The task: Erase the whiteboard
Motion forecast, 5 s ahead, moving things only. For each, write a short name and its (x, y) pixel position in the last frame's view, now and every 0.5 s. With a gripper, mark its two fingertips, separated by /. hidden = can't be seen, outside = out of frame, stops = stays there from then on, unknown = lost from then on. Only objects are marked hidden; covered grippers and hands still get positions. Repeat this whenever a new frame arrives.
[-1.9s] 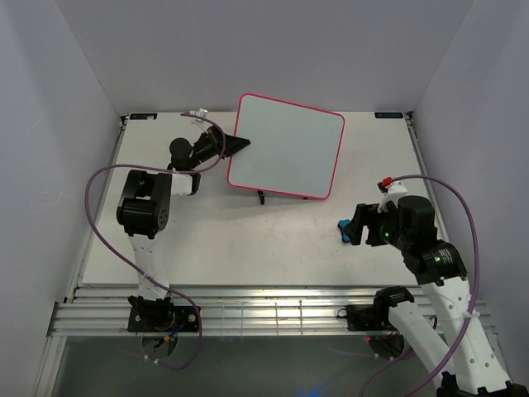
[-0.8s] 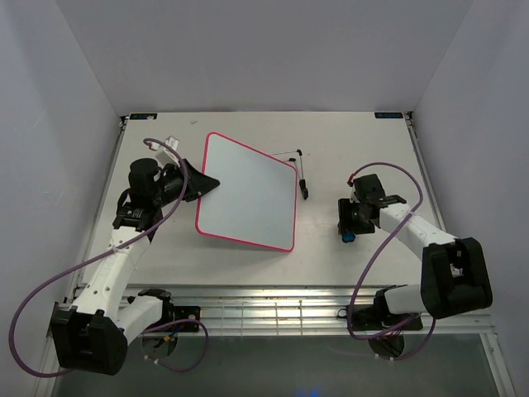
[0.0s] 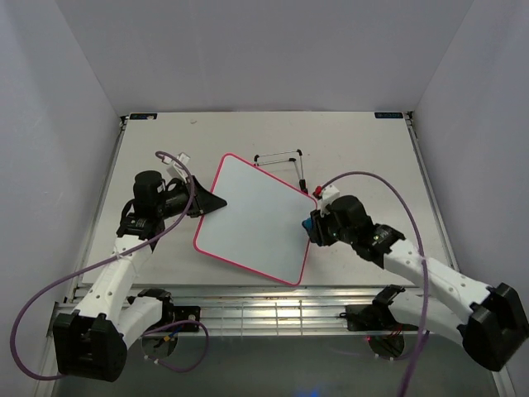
red-framed whiteboard: (258, 221) (257, 225) (254, 223) (254, 222) (254, 222) (254, 224) (254, 223) (259, 187) (274, 158) (282, 140) (283, 144)
blue bone-shaped eraser: (310, 227) (296, 248) (289, 253) (292, 260) (287, 260) (280, 259) (306, 217) (342, 240) stops
robot's left gripper: (226, 202)/(226, 202) (225, 205)/(226, 205) (220, 205)/(221, 204) (220, 204)/(221, 204) (220, 204)/(221, 204) (220, 205)/(221, 205) (221, 204)/(222, 204) (220, 174)/(221, 173) (236, 146)/(236, 146) (246, 131)/(247, 131) (253, 136)/(253, 136)
robot's right gripper: (310, 232)/(317, 228) (294, 254)/(300, 250) (284, 258)/(290, 255) (292, 266)/(299, 263) (295, 267)/(302, 265) (276, 265)/(283, 262) (311, 216)/(318, 216) (342, 241)/(349, 242) (337, 234)/(356, 236) (338, 229)/(356, 231) (335, 231)/(353, 231)

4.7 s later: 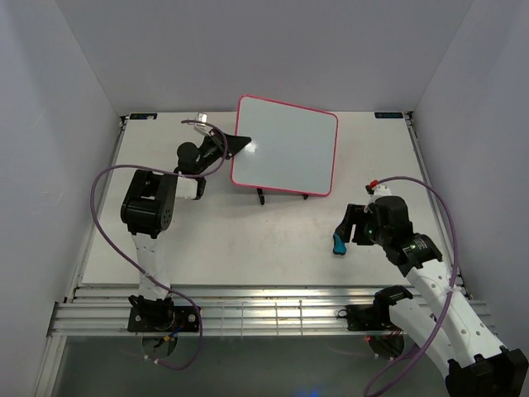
red-framed whiteboard: (284, 147) (282, 141) (279, 135) (280, 140) (280, 143) (278, 145) (276, 149) stops
robot's left gripper: (250, 138)/(250, 138) (253, 134)/(253, 134) (243, 125)/(243, 125) (245, 135)/(245, 135) (244, 139)/(244, 139) (240, 146)/(241, 146) (238, 153)/(239, 154) (234, 158)/(236, 159) (226, 162)/(236, 172) (198, 155)/(215, 157) (164, 166)/(187, 158)
robot's right gripper: (337, 229)/(355, 230) (335, 232)/(353, 232) (335, 232)/(352, 232) (334, 233)/(352, 232) (334, 233)/(350, 233) (333, 234)/(349, 232) (332, 234)/(348, 232) (332, 233)/(348, 231) (331, 232)/(347, 230) (331, 230)/(354, 227) (362, 196)/(392, 196)

